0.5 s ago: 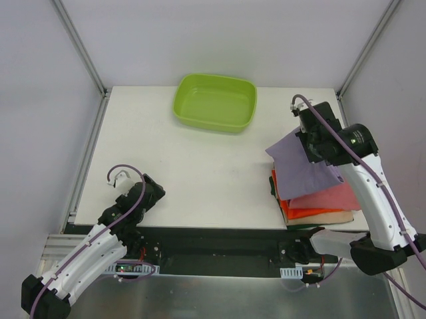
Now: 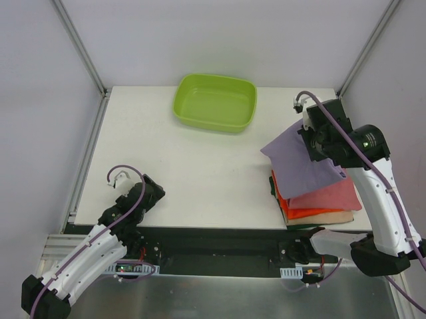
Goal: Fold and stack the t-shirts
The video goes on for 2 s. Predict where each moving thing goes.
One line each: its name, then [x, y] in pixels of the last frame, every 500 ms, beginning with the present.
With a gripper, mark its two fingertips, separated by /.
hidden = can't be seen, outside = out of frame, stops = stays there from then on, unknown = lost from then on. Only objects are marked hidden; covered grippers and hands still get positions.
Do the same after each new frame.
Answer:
purple folded t-shirt: [302, 161] [307, 174] [313, 180] [313, 178] [316, 182]
robot's right gripper: [316, 150]/[316, 150] [322, 160]/[322, 160] [337, 169]/[337, 169] [339, 168]/[340, 167] [336, 168]/[363, 165]

